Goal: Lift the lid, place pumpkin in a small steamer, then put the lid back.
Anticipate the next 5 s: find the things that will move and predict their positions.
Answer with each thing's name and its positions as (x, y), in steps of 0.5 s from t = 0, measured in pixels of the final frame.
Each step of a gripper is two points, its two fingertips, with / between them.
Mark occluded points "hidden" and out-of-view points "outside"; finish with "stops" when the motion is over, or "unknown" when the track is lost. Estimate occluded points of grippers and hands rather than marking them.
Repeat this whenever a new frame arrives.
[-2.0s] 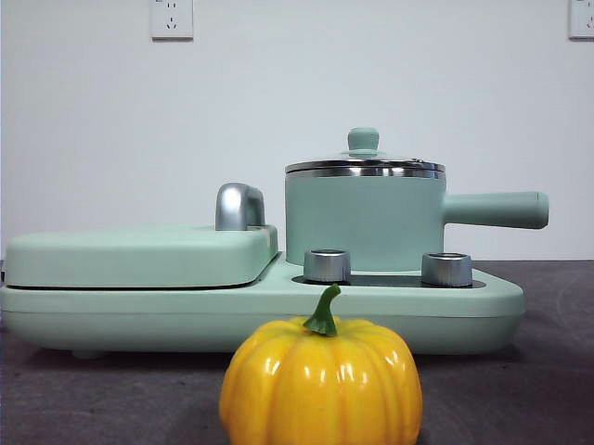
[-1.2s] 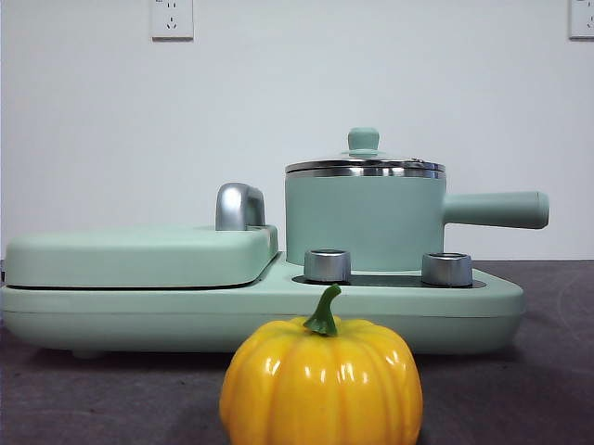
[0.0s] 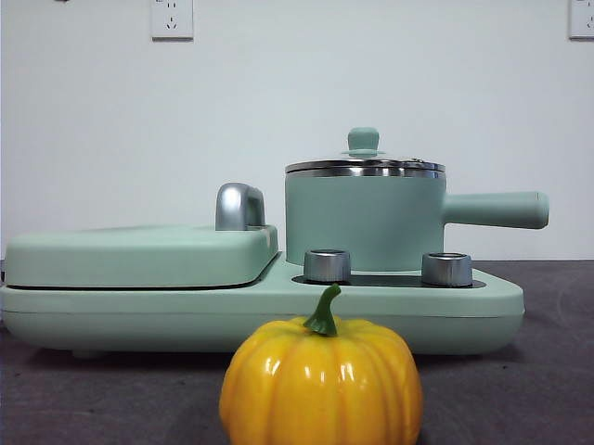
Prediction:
glass lid with green knob: (365, 158) (365, 158) (365, 158) (365, 158) (365, 158) (365, 158) (365, 158) (363, 141) (302, 68) (218, 56) (171, 59)
left gripper: (66, 0)/(107, 0) (71, 22)/(116, 0) (172, 59)/(223, 1) (275, 89)/(331, 39) (343, 129)/(403, 104) (349, 146)/(400, 131) (353, 149)/(388, 145) (351, 128)/(383, 124) (291, 50)/(324, 45) (210, 38)/(243, 34) (165, 42)/(197, 39)
right gripper: outside outside outside outside outside outside outside outside outside (280, 27)/(381, 126) (252, 126)/(372, 200)

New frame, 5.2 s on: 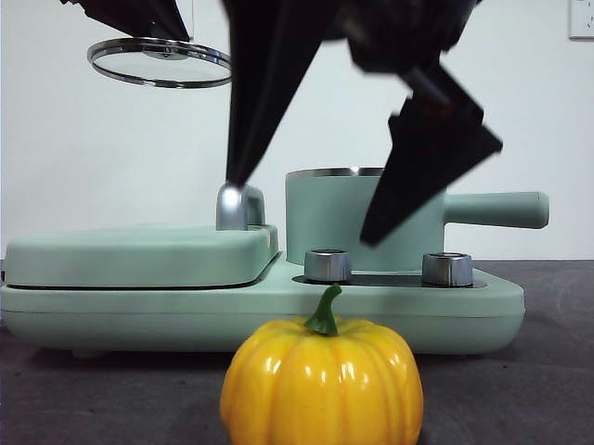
yellow pumpkin: (321, 382) (319, 383) (315, 386) (313, 386) (306, 356) (290, 175) (354, 97) (363, 143) (364, 202) hidden hidden
right gripper: (235, 185)/(368, 244) (209, 294)/(372, 323) (208, 368)/(378, 367) (215, 429)/(384, 398) (223, 409)/(378, 377) (221, 188)/(361, 192) (308, 100)/(393, 121) (325, 147)/(400, 159) (333, 210)/(403, 210) (329, 217)/(399, 215) (323, 219)/(399, 217)

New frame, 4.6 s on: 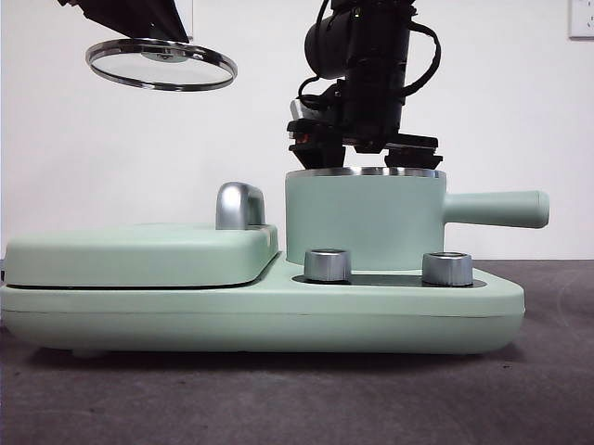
glass lid with green knob: (162, 63) (162, 63) (162, 63) (162, 63) (164, 63) (201, 57) (283, 65) (356, 108) (368, 136) (371, 154) (365, 155)
left gripper: (157, 44)/(187, 42) (157, 44)/(187, 42) (157, 44)/(187, 42) (157, 44)/(187, 42) (159, 44)/(190, 41) (193, 36)/(225, 32) (271, 46)/(305, 39) (344, 91)/(378, 83) (356, 123)/(390, 117) (359, 145)/(392, 140) (354, 146)/(386, 143)
right gripper: (327, 218)/(397, 216) (322, 219)/(399, 218) (315, 204)/(396, 205) (312, 116)/(386, 126) (404, 35)/(486, 53) outside outside outside outside outside outside

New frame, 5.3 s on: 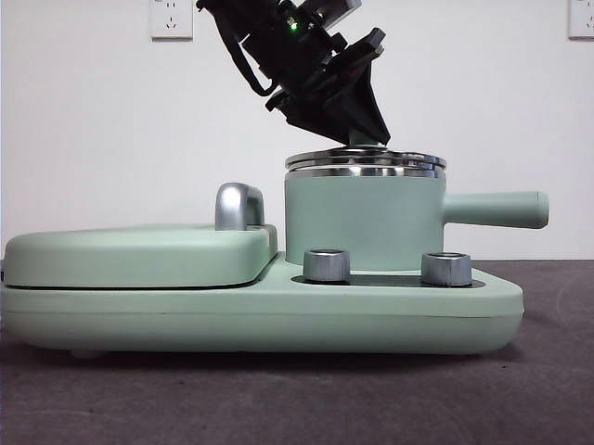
left gripper: (355, 146)/(388, 143) (361, 145)/(393, 141) (362, 145)/(394, 141) (343, 127)/(381, 115) (314, 85)/(367, 54) (213, 40)/(262, 9) (81, 61)/(113, 0) outside outside outside outside

